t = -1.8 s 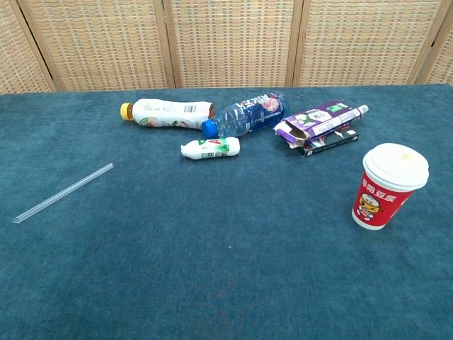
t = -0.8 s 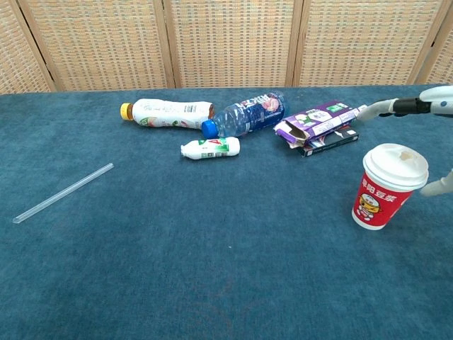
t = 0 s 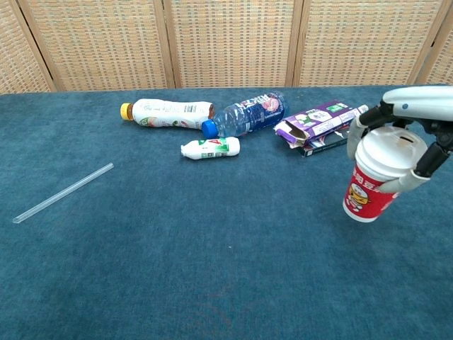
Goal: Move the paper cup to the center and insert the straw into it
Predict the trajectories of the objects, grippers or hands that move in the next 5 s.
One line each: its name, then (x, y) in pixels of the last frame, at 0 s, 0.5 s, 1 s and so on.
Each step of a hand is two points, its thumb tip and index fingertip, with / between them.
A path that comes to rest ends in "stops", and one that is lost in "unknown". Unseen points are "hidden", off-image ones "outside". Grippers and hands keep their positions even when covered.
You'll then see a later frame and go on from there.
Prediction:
red paper cup with white lid: (382, 174) (252, 124) (192, 166) (169, 201) (172, 205) (167, 206) stops
left robot hand: outside outside outside outside outside outside outside outside (9, 157)/(23, 102) (46, 152)/(65, 121) (92, 149)/(116, 143)
right robot hand: (380, 188)/(352, 157) (251, 140)/(217, 104) (186, 184)/(156, 147) (162, 223)/(129, 183) (173, 225)/(125, 172) (205, 198)/(141, 126) (317, 145)/(250, 69) outside outside outside outside

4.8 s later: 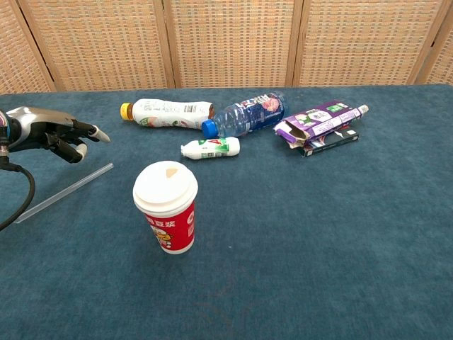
clear plastic straw: (64, 193) (64, 193) (74, 198) (81, 203) (81, 203) (81, 203) (81, 203) (82, 202) (84, 201) (84, 195) (96, 126)
left robot hand: (84, 147)/(108, 140) (105, 153)/(127, 147) (121, 163)/(147, 157) (122, 182)/(151, 168) (110, 185)/(137, 150) (103, 196)/(118, 174) (110, 203)/(119, 185) (116, 205)/(124, 191) (120, 202)/(125, 195) (120, 194)/(123, 188) (124, 109)/(129, 103)

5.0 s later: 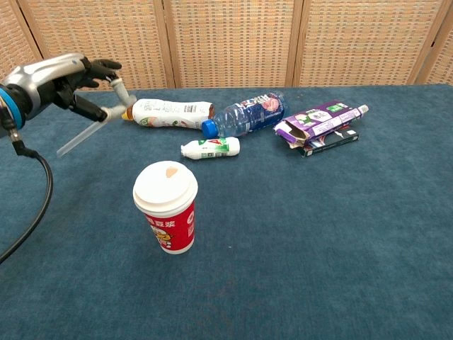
clear plastic straw: (96, 126) (121, 45) (136, 40) (136, 63) (132, 81) (136, 86) (143, 98) (149, 117) (153, 137) (162, 161) (170, 178)
left robot hand: (124, 109)/(129, 103) (118, 13)/(122, 8) (118, 0)/(121, 0) (116, 0)/(119, 0) (111, 21)/(115, 12) (120, 33)/(124, 24) (127, 47)/(130, 38) (133, 67)/(136, 57) (140, 91)/(143, 80) (144, 113)/(151, 87) (104, 117)/(118, 48)

